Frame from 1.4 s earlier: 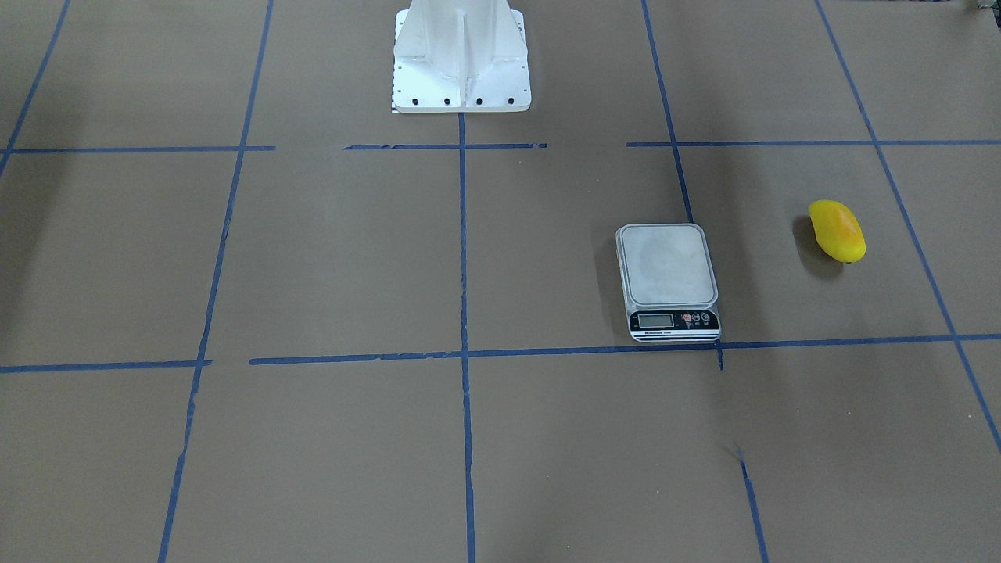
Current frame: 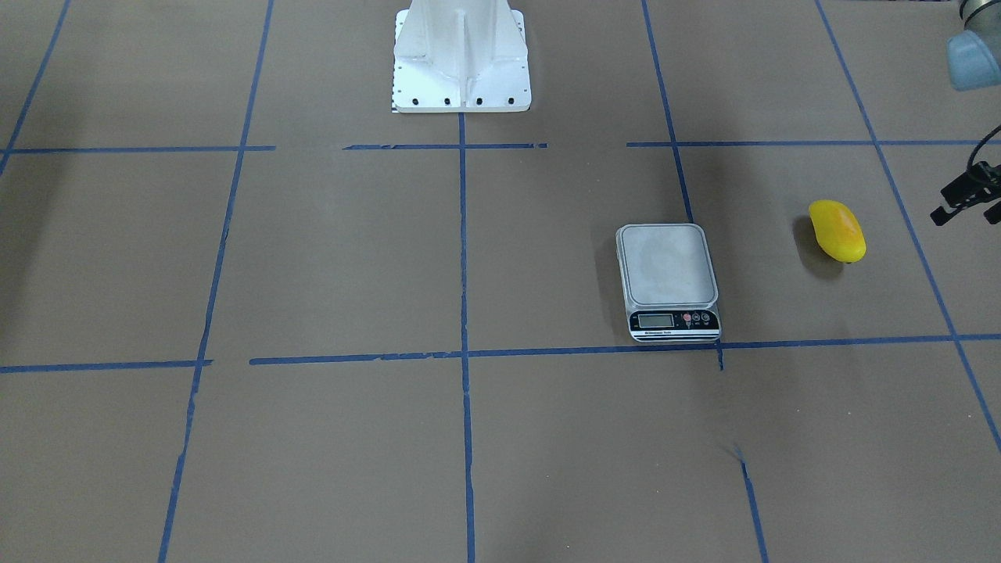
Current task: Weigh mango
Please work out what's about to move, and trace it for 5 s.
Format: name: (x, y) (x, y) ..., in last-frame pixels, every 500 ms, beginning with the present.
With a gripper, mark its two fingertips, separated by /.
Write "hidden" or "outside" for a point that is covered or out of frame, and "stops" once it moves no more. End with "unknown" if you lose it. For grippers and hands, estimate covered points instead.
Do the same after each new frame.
yellow mango: (837, 230) (837, 230) (837, 230) (834, 223) (831, 214) (805, 225) (779, 235) (746, 246) (701, 259) (693, 267) (695, 268)
black robot gripper: outside outside (837, 228)/(871, 225) (829, 223)/(865, 219) (818, 216)/(857, 211) (791, 227)/(830, 221) (763, 238)/(804, 232) (728, 249)/(769, 244) (684, 262)/(723, 257) (675, 270)/(714, 265) (706, 262)/(745, 258)

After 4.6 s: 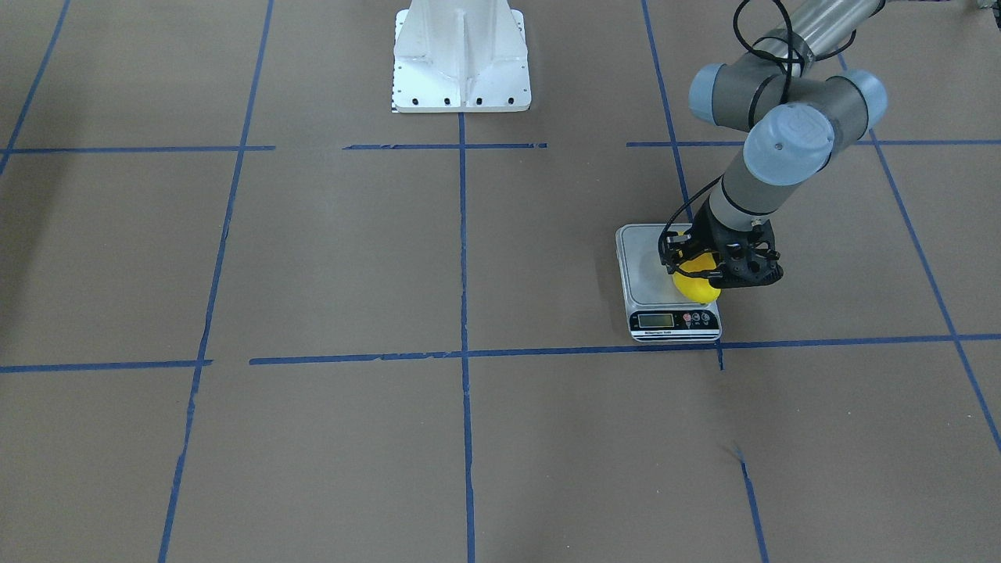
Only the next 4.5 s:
black robot gripper: (676, 271)/(715, 266) (711, 261)/(750, 257) outside outside outside outside outside outside outside outside

